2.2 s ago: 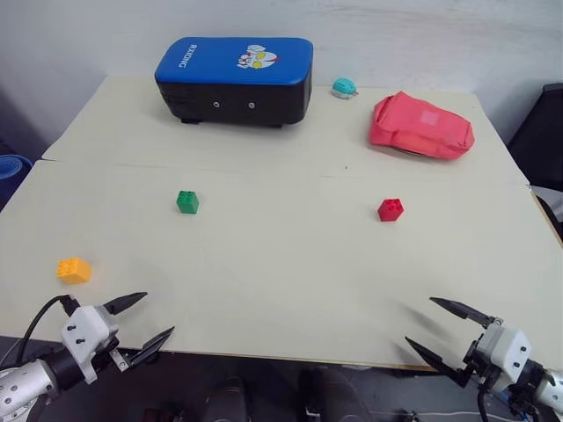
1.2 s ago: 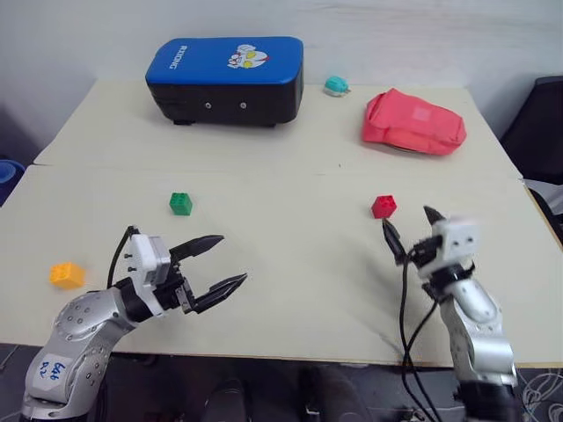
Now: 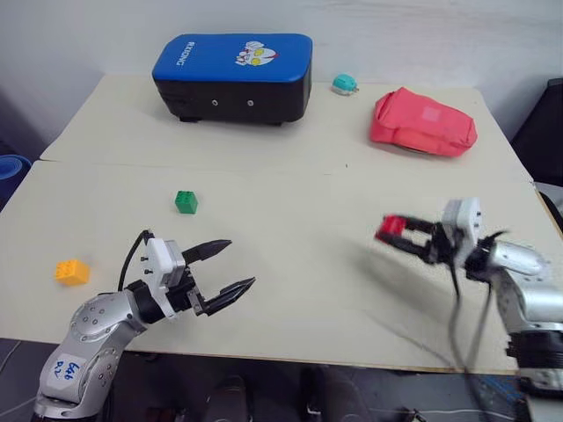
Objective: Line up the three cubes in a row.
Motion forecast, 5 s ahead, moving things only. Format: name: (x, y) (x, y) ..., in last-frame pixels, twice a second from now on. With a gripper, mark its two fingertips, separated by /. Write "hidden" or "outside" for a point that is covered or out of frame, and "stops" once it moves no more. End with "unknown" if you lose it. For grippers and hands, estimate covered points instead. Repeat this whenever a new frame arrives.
red cube block: (391, 229) (361, 305) (354, 304) (352, 302) (351, 302) (355, 302) stops
green cube block: (186, 202) (188, 202) (187, 202) (185, 203) (185, 203) (192, 200) (193, 200) (197, 199) (225, 225) (286, 291) (305, 299)
orange cube block: (72, 272) (74, 270) (73, 271) (72, 272) (71, 273) (77, 267) (78, 266) (78, 266) (78, 267) (77, 268) (83, 264)
left gripper: (232, 242)/(256, 278) (234, 253)/(255, 291) (233, 254)/(254, 293) (230, 255)/(250, 293) (183, 267)/(209, 297) (112, 261)/(153, 267) (151, 199)/(188, 195) (179, 191)/(206, 189) (219, 222)/(235, 227) (292, 283)/(295, 306) (313, 290)/(313, 315)
right gripper: (390, 216)/(376, 236) (350, 293)/(351, 318) (342, 293)/(344, 317) (338, 285)/(341, 322) (347, 267)/(348, 317) (384, 253)/(370, 297) (377, 231)/(359, 275) (372, 234)/(352, 278) (383, 253)/(366, 299) (414, 287)/(403, 338) (413, 282)/(399, 335)

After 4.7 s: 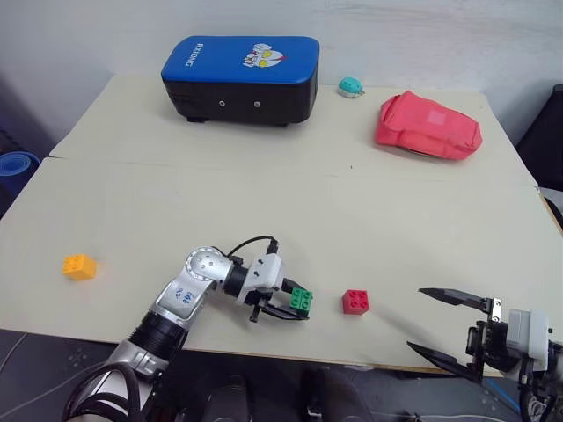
orange cube block: (79, 266) (85, 263) (85, 263) (76, 269) (78, 267) (80, 265) (73, 270) (102, 274) (229, 283) (244, 299) (251, 299)
left gripper: (310, 293)/(310, 318) (315, 288)/(316, 313) (318, 290)/(319, 315) (291, 277)/(291, 319) (179, 283)/(198, 303) (66, 289)/(105, 288) (40, 267)/(80, 257) (96, 271)/(119, 270) (239, 273)/(241, 299) (258, 292)/(253, 314) (264, 293)/(260, 315)
right gripper: (418, 289)/(406, 342) (409, 278)/(394, 330) (407, 279)/(393, 330) (404, 282)/(391, 332) (389, 276)/(379, 327) (374, 269)/(367, 321) (365, 271)/(358, 325) (372, 277)/(363, 330) (392, 290)/(381, 342) (400, 297)/(388, 351) (400, 297)/(387, 351)

